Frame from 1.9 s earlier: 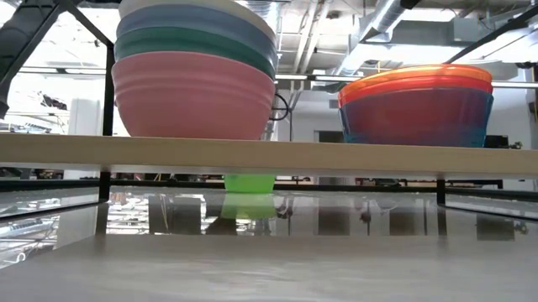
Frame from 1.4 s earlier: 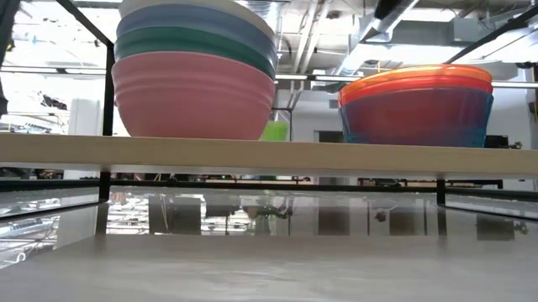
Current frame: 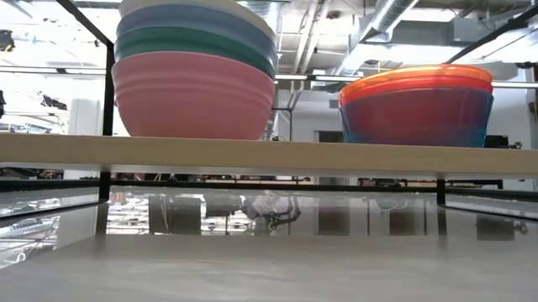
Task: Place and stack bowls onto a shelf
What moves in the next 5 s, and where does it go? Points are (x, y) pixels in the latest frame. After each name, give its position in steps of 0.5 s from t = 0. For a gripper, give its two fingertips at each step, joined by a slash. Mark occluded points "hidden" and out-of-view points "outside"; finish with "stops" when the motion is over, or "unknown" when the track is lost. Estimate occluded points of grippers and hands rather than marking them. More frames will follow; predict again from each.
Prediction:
translucent green bowl: hidden (250, 0) (267, 0) (290, 0) (356, 8) (397, 40) (407, 64) (410, 85) stops
robot's right gripper: outside outside outside outside outside outside (414, 22)/(414, 23) outside outside outside outside

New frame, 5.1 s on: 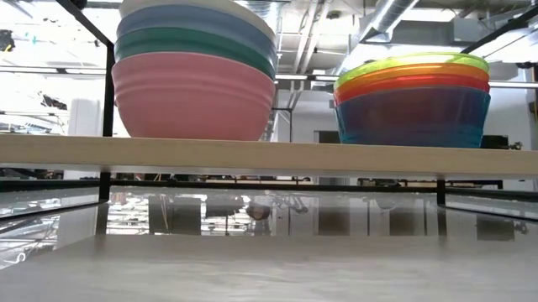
robot's left gripper: outside outside (114, 30)/(94, 5) (114, 46)/(93, 23) (112, 53)/(92, 32) stops
robot's right gripper: outside outside outside outside (517, 4)/(484, 23) (517, 27)/(485, 44) stops

